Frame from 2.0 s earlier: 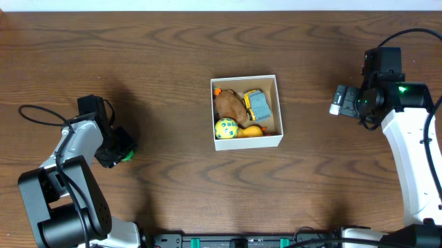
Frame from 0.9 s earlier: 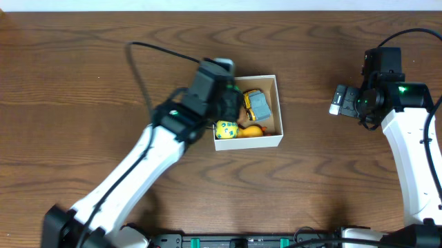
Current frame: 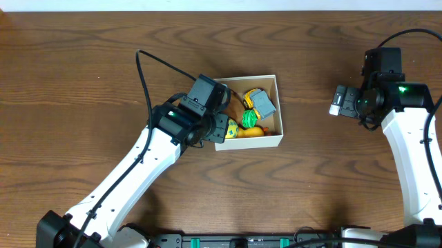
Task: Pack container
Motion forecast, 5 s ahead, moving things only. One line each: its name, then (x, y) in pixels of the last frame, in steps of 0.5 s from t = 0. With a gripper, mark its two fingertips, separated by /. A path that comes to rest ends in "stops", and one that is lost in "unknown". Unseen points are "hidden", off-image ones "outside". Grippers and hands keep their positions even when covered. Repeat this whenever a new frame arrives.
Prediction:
robot's left gripper: (212, 124)/(223, 127) (225, 121)/(226, 121) (225, 132)/(226, 132) (223, 108)/(224, 109) (210, 101)/(219, 103) (178, 89)/(215, 95) (120, 72)/(157, 65) (98, 97)/(138, 86) (90, 145)/(131, 135) stops
robot's right gripper: (338, 104)/(375, 115) (338, 104)/(375, 114) (338, 105)/(375, 115) (338, 105)/(375, 115) (338, 105)/(375, 115) (338, 93)/(375, 103) (335, 48)/(372, 59) (365, 72)/(407, 88) (354, 138)/(395, 150) (353, 139)/(394, 151) (350, 145)/(391, 157)

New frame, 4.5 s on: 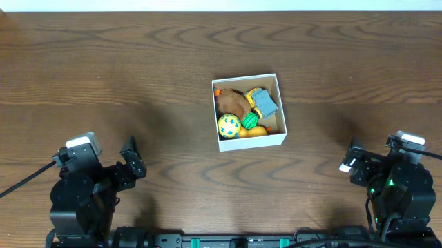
robot's left gripper: (91, 148)/(132, 138) (91, 148)/(132, 138) (91, 148)/(132, 138) (91, 148)/(132, 138) (91, 148)/(132, 138) (91, 148)/(132, 138) (91, 148)/(132, 138) (97, 169)/(137, 160) (106, 156)/(146, 154) (104, 134)/(145, 133) (113, 140)/(151, 140)
robot's right gripper: (353, 139)/(394, 151) (350, 145)/(391, 157) (349, 147)/(388, 156) (351, 127)/(394, 129) (321, 139)/(360, 137) stops

